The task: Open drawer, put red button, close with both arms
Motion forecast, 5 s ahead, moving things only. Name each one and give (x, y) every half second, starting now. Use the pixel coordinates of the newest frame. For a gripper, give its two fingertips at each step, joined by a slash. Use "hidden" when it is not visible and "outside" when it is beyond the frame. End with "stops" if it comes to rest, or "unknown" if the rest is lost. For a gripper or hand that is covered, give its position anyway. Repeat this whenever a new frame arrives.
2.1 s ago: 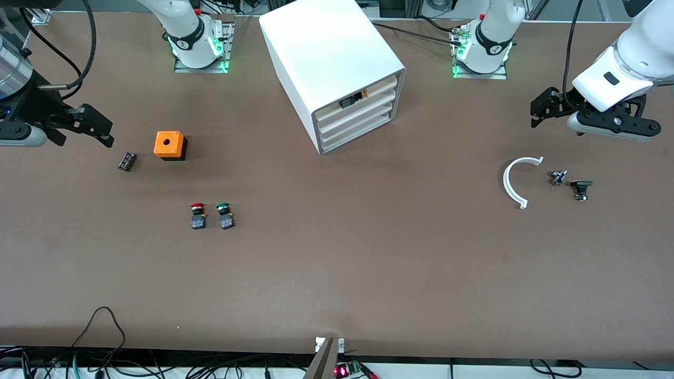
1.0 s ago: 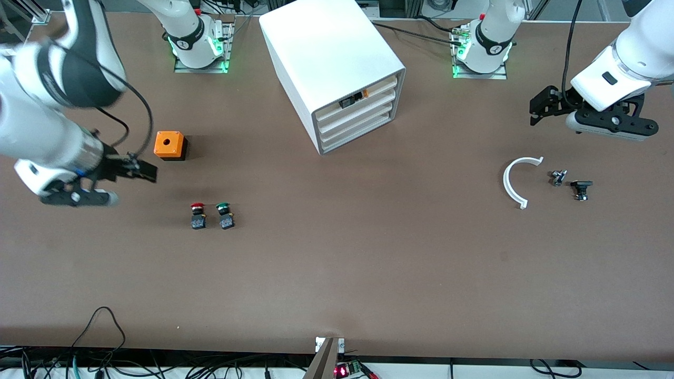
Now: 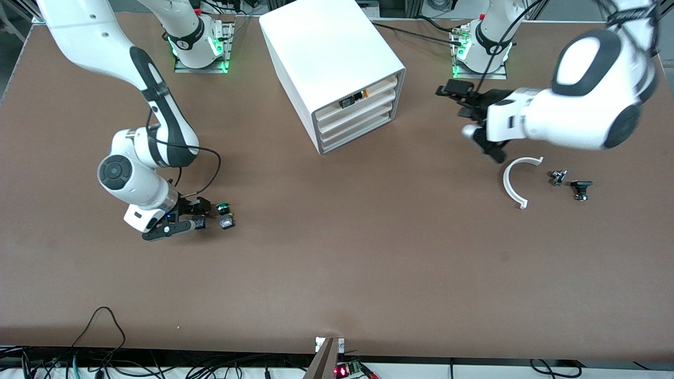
red push button: (198, 216) (198, 216) (198, 216) (197, 212) (199, 204) (217, 194) (238, 185) (274, 177) (320, 166) (348, 163) (376, 161)
white drawer: (336, 73) (336, 73) (336, 73) (336, 73) (336, 73) (336, 73) (340, 79) (356, 107) (372, 132) stops
robot's left gripper: (437, 92)/(457, 112) (398, 104)/(407, 122) (388, 108)/(391, 118) (378, 110)/(381, 119) (374, 105)/(376, 113) (370, 104)/(373, 112) (365, 103)/(365, 105) (388, 133)/(389, 135) (403, 152)/(404, 157) (425, 145)/(434, 161) (455, 141)/(477, 158)
robot's right gripper: (177, 221)/(205, 214) (186, 225)/(210, 218) (193, 224)/(205, 221) (195, 220)/(207, 218) (186, 211)/(199, 213) (198, 202)/(212, 207) (227, 192)/(240, 200) (263, 180)/(274, 189) (315, 165)/(324, 175) (359, 155)/(367, 166) (373, 157)/(380, 167)

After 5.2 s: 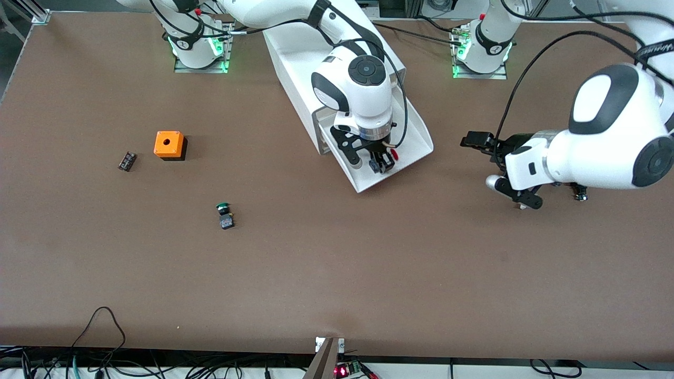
red push button: (384, 160) (384, 162) (384, 162) (384, 162) (384, 162) (384, 162) (384, 162) (384, 162) (374, 149) (363, 135) (353, 118)
white drawer: (372, 133) (372, 133) (372, 133) (372, 133) (372, 133) (372, 133) (372, 133) (371, 133) (362, 118) (351, 102) (340, 81)
robot's left gripper: (463, 143)/(490, 157) (487, 149)/(525, 161) (489, 160)/(528, 171) (456, 195)/(494, 202) (418, 208)/(452, 206) (402, 202)/(432, 193) (393, 186)/(421, 178) (391, 181)/(418, 172) (379, 171)/(406, 163) (369, 153)/(396, 145) (356, 135)/(384, 129)
robot's right gripper: (373, 158)/(382, 170) (356, 160)/(373, 184) (293, 171)/(320, 193) (226, 193)/(257, 205) (168, 202)/(201, 203) (127, 197)/(162, 196) (93, 172)/(132, 170) (85, 168)/(125, 165) (71, 162)/(114, 160) (65, 161)/(108, 161) (65, 158)/(107, 158)

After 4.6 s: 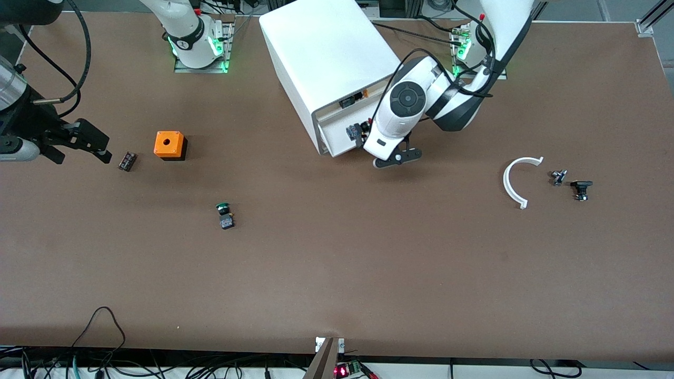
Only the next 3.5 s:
red push button: (359, 130) (352, 116) stops
white drawer: (348, 96) (338, 78) (336, 74) stops
robot's left gripper: (365, 147)/(392, 141) (354, 132)/(382, 126) (351, 127)/(378, 122) (356, 135)/(384, 130) (412, 162)/(445, 164) (457, 161)/(498, 169) (496, 155)/(535, 167) (525, 150)/(566, 161)

